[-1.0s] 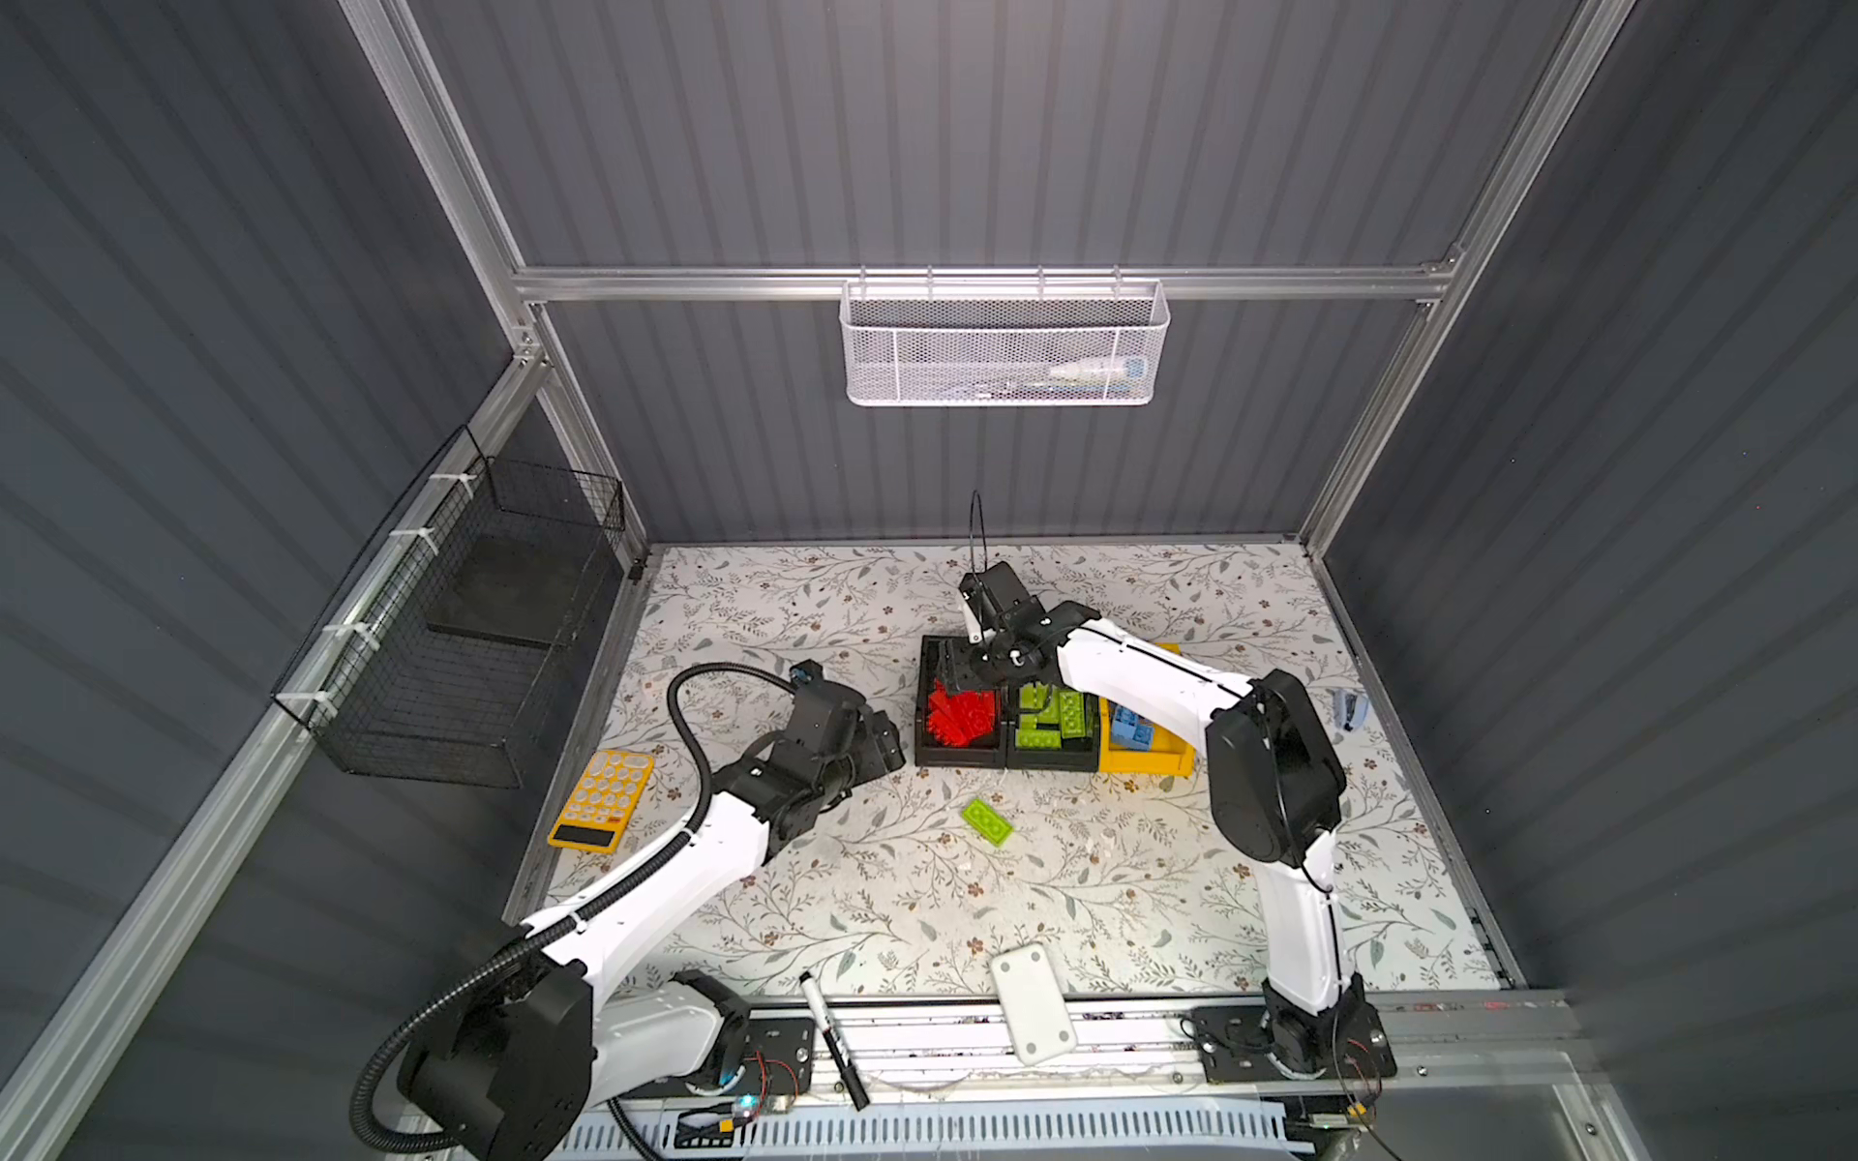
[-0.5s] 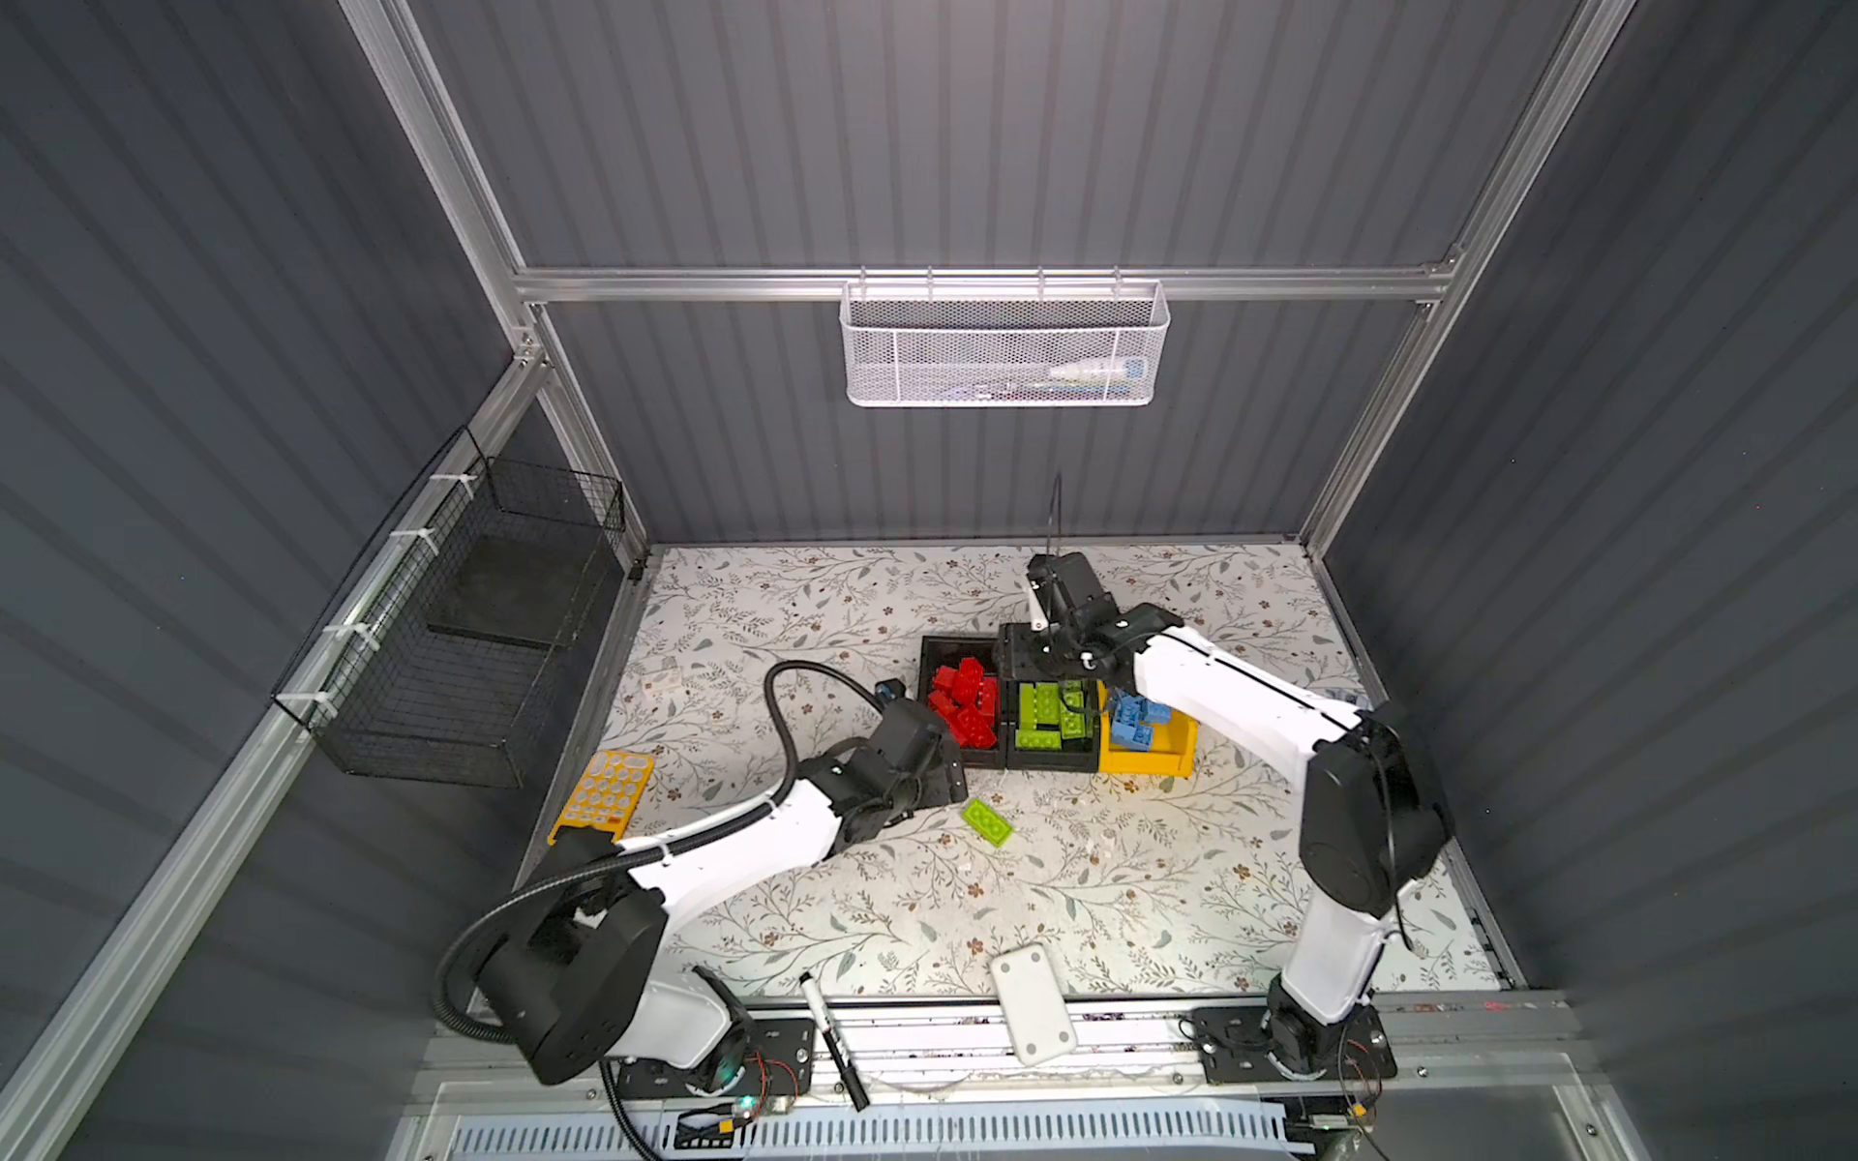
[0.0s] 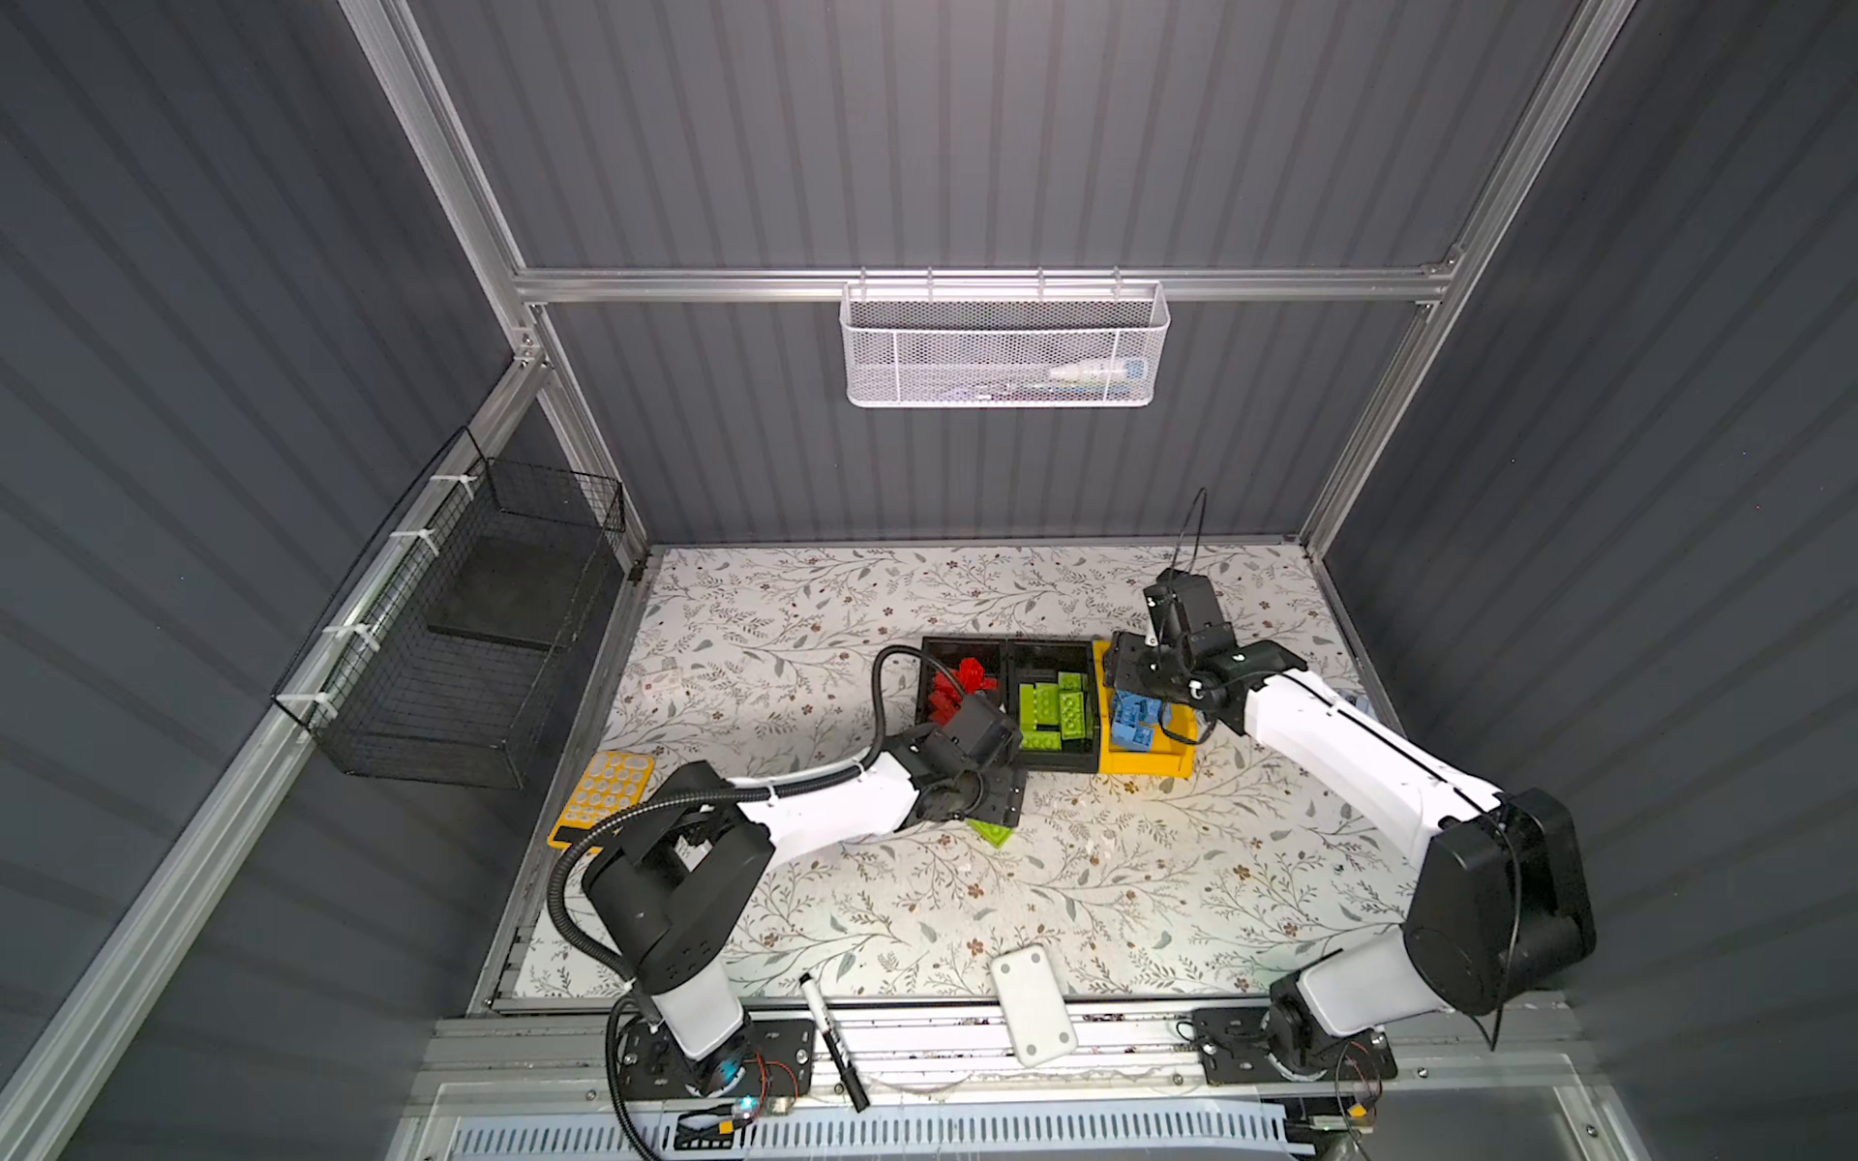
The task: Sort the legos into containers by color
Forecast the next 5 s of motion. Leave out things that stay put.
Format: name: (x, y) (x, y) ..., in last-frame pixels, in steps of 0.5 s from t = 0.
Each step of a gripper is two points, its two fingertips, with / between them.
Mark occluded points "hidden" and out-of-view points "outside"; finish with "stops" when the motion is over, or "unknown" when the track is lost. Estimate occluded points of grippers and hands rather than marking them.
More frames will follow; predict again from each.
lime green lego brick: (987, 821) (989, 826) hidden hidden hidden hidden hidden hidden (1045, 694) stops
left gripper: (1010, 827)/(1022, 792) (974, 844)/(1010, 826) (958, 843)/(1003, 838) (960, 832)/(1006, 830) (971, 822)/(1013, 810) (1014, 765)/(1049, 745) (1045, 718)/(1077, 705) (1043, 706)/(1077, 710) (812, 659)/(842, 668) (774, 718)/(800, 727) (778, 715)/(804, 718)
right gripper: (1115, 665)/(1118, 691) (1144, 677)/(1144, 703) (1157, 684)/(1154, 710) (1168, 687)/(1160, 713) (1172, 690)/(1163, 716) (1178, 698)/(1169, 724) (1192, 708)/(1182, 735) (1209, 709)/(1195, 738) (1292, 749)/(1275, 775) (1271, 725)/(1253, 759) (1223, 690)/(1211, 731)

